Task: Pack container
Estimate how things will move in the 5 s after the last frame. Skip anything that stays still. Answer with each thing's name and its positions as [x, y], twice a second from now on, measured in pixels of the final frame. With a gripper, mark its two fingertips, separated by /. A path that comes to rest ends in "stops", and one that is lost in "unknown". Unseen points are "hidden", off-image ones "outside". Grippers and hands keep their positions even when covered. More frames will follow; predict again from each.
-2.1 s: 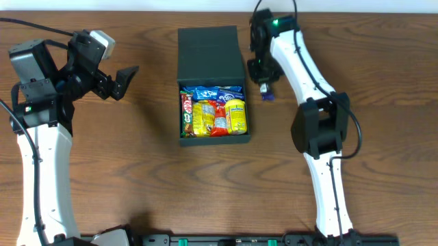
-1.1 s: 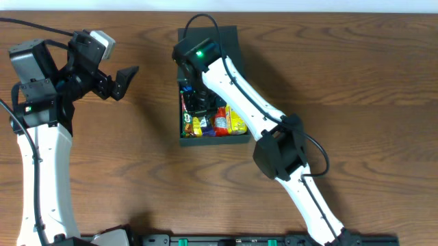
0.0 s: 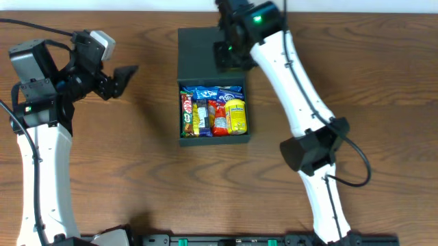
dark green box with hinged lid: [213, 86] [213, 86] [213, 86] [213, 86] [213, 86] [213, 84] [213, 80] [213, 71] [213, 76] [213, 90] [214, 111]
left gripper: [138, 66]/[134, 70] [161, 70]/[159, 73] [172, 71]/[170, 73] [174, 69]/[173, 72] [176, 67]/[175, 70] [177, 59]/[177, 63] [178, 50]/[178, 54] [176, 42]/[175, 45] [173, 44]/[172, 48] stops
right gripper: [222, 70]/[239, 68] [255, 56]/[269, 56] [263, 55]/[274, 55] [255, 61]/[262, 62] [247, 68]/[250, 70] [245, 68]/[247, 71] [246, 63]/[247, 65] [250, 43]/[252, 46] [253, 47]/[255, 50] [254, 54]/[255, 57] [254, 57]/[255, 60]

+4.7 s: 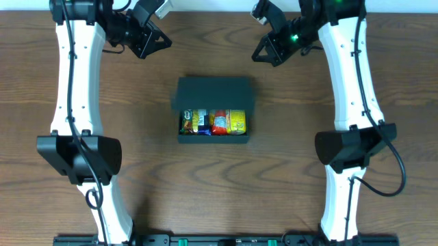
left gripper: [172, 42]/[170, 45] [172, 46]/[171, 49] [204, 77]/[202, 80] [233, 121]/[231, 123] [231, 138]/[228, 140] [233, 137]/[231, 139] [233, 133]/[230, 135] [232, 129]/[229, 131] [231, 127]/[228, 129] [219, 133]/[215, 137] [180, 154]/[171, 164]
right gripper: [252, 57]/[253, 60] [255, 56]/[257, 59] [285, 47]/[287, 51] [319, 56]/[321, 60] [312, 130]/[315, 135] [283, 176]/[285, 179] [268, 165]/[270, 168] [254, 153]/[256, 156] [241, 145]/[243, 148] [241, 151]/[242, 154] [265, 164]/[266, 167]

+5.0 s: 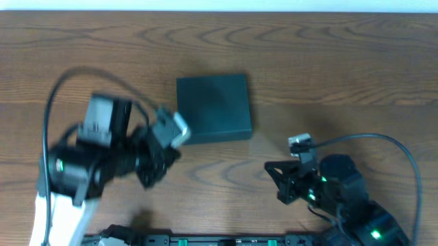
left gripper: [180, 154]/[171, 164] [188, 189]/[185, 193] [188, 189]/[185, 192] [173, 198]/[170, 203] [169, 178]/[167, 183] [166, 158]/[164, 163] stops
right gripper: [265, 164]/[266, 167] [253, 181]/[253, 184] [254, 184]/[254, 188] [254, 184]/[254, 188] [254, 184]/[254, 188] [254, 184]/[254, 188] [254, 184]/[254, 188] [257, 183]/[257, 186] [270, 178]/[271, 182] [279, 176]/[281, 180] [279, 176]/[281, 180]

